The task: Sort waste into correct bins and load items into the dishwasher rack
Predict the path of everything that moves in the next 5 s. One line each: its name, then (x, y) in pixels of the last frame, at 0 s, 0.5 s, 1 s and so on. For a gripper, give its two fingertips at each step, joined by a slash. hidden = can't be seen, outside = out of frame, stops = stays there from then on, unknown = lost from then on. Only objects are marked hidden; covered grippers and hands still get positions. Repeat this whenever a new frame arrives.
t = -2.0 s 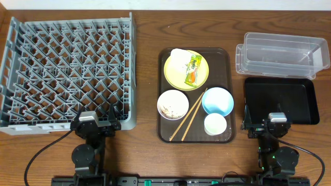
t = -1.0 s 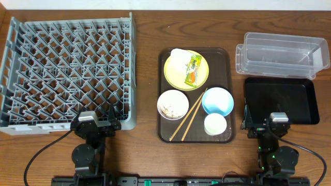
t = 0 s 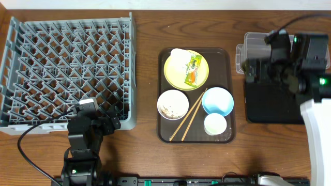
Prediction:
yellow-green snack wrapper: (193, 70) (193, 70) (193, 70) (192, 70) (198, 62) (216, 42) (246, 49) (264, 54) (261, 55) stops
robot's left gripper: (88, 111)/(113, 107) (89, 122)/(115, 118) stops
robot's right gripper: (242, 63)/(270, 59) (199, 58)/(219, 48) (185, 67)/(200, 64) (189, 73)/(201, 73) (193, 75)/(193, 75) (223, 46)/(223, 46) (276, 42)/(276, 42) (269, 49)/(280, 52) (231, 37)/(245, 39) (178, 57)/(196, 51) (178, 64)/(187, 61)

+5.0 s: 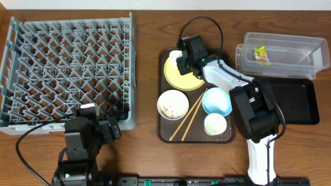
crumpled white napkin: (179, 58) (189, 54) (242, 45) (266, 40) (268, 39) (269, 39) (269, 38) hidden hidden (272, 45) hidden
robot's right gripper: (178, 64)/(187, 61) (192, 61)/(192, 61) (256, 46)/(256, 46) (258, 48)/(273, 51) (260, 47)/(266, 48) (260, 50)/(274, 53) (260, 46)/(272, 49) (257, 48)/(277, 51) (249, 46)/(273, 48) (266, 60)/(287, 67) (270, 61)/(295, 70)

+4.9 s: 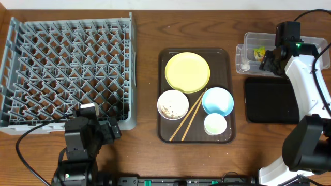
crumpled white napkin: hidden hidden hidden hidden hidden (237, 47) (206, 61) (191, 65) (190, 63) (189, 61) (185, 66)
robot's left gripper: (90, 122)/(115, 117) (90, 122)/(115, 117) (90, 122)/(115, 117) (90, 122)/(115, 117) (89, 109)/(115, 106) (88, 99)/(113, 95) (113, 82)/(133, 80) (156, 68)/(171, 71) (170, 67)/(175, 63) (175, 68)/(176, 60) (177, 69)/(178, 59)
robot's right gripper: (270, 66)/(294, 74) (268, 54)/(293, 65) (261, 63)/(285, 72) (260, 69)/(285, 77) (252, 51)/(277, 57) (221, 58)/(240, 50) (199, 71)/(213, 58) (184, 82)/(197, 60) (181, 82)/(193, 59) (181, 81)/(192, 57) (177, 85)/(187, 61)

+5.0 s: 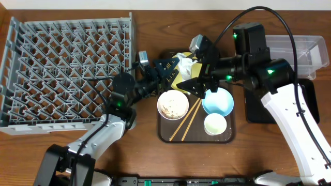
crumpled white napkin: (185, 66) (184, 68) (183, 71) (182, 75) (184, 77) (185, 78) (185, 78) (186, 79) (188, 78) (213, 54) (248, 35)
robot's left gripper: (177, 69)/(178, 59) (178, 63)/(178, 57) (178, 61)/(178, 61) (179, 66)/(179, 66) (182, 68)/(182, 68) (182, 69)/(183, 69) (183, 69)/(183, 69) (184, 70)/(184, 70) (183, 71)/(185, 71) (159, 67)/(163, 67) (139, 78)/(145, 77)
robot's right gripper: (177, 85)/(187, 61) (172, 91)/(180, 65) (175, 86)/(187, 61) (195, 65)/(215, 48) (191, 70)/(202, 61) (189, 77)/(195, 70) (191, 77)/(194, 73) (191, 76)/(193, 74) (192, 75)/(192, 75) (221, 50)/(221, 50) (259, 34)/(259, 34)

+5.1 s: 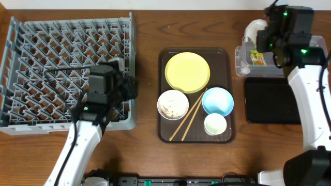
crumpled white napkin: (255, 32) (267, 37) (261, 48) (260, 51) stops
robot's left gripper: (132, 81)/(138, 80) (110, 101)/(125, 97) (109, 100)/(124, 96) (108, 100)/(124, 96) (107, 100)/(123, 96) (107, 100)/(123, 96) (107, 100)/(123, 96) (97, 106)/(113, 100) stops
robot's right gripper: (266, 32)/(266, 32) (276, 38)/(276, 38) (262, 48)/(276, 49) (253, 50)/(264, 50) (210, 81)/(221, 77) (187, 96)/(196, 91) (166, 113)/(174, 105) (160, 121)/(165, 114) (163, 118)/(166, 116) (165, 121)/(166, 119) (168, 123)/(169, 121)

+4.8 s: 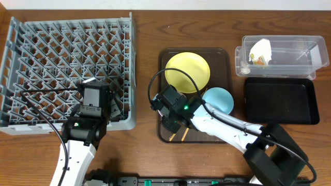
white bowl: (173, 104) (176, 105) (179, 100) hidden hidden (239, 79) (247, 85) (252, 88) (256, 87) (259, 86) (262, 85)
leftover rice: hidden hidden hidden hidden hidden (239, 82) (247, 88) hidden (261, 104) (262, 106) (263, 108)
robot's right gripper: (166, 122)/(168, 120) (168, 121)/(168, 121) (168, 112)/(168, 112) (175, 97)/(175, 97) (210, 71)/(210, 71) (228, 75)/(228, 75) (238, 80)/(238, 80) (250, 83)/(250, 83) (260, 82)/(260, 82) (267, 86)/(267, 86) (264, 88)/(264, 88)

